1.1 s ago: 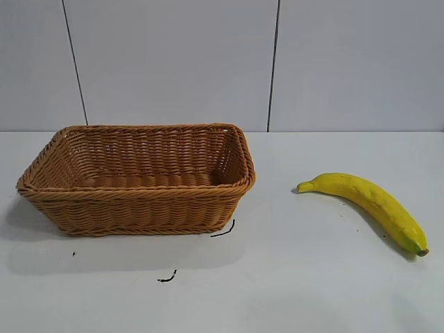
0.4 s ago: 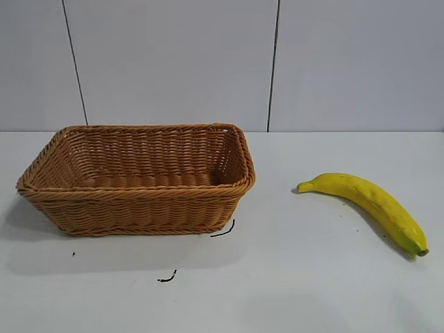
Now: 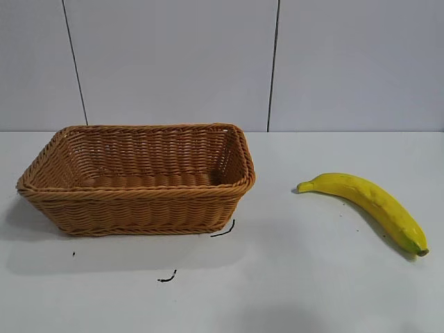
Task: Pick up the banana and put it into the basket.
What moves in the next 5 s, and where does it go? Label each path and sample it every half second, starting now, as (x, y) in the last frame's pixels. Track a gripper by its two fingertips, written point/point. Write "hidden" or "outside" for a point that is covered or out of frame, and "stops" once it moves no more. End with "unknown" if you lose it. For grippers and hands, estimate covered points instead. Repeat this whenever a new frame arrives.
yellow banana: (371, 205) (371, 205) (371, 205) (371, 205) (371, 205) (371, 205) (371, 205) (373, 188) (384, 124) (306, 65) (210, 87)
black robot gripper: outside outside (396, 133)/(440, 121) (373, 162)/(427, 149) (364, 166)/(416, 148) (360, 180)/(411, 161) (357, 216)/(401, 200) (371, 196)/(397, 182) (382, 133)/(409, 120) (305, 75)/(330, 62) (207, 101)/(229, 91)

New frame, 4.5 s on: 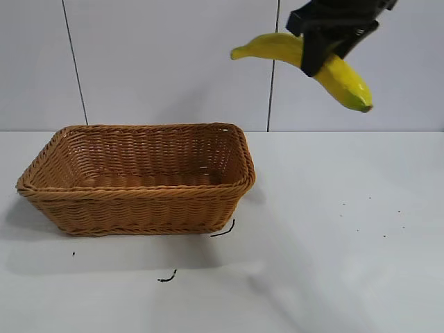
yellow banana: (310, 65) (214, 87) (141, 112) (145, 153) (146, 182) stops
black robot gripper: (309, 74)/(334, 60) (211, 100)/(233, 90) (138, 128)/(157, 120) (140, 151)/(159, 143) (142, 127)/(176, 113) (188, 87)/(245, 66) (288, 82)/(351, 72) (374, 91)/(437, 91) (395, 148)/(443, 148) outside outside

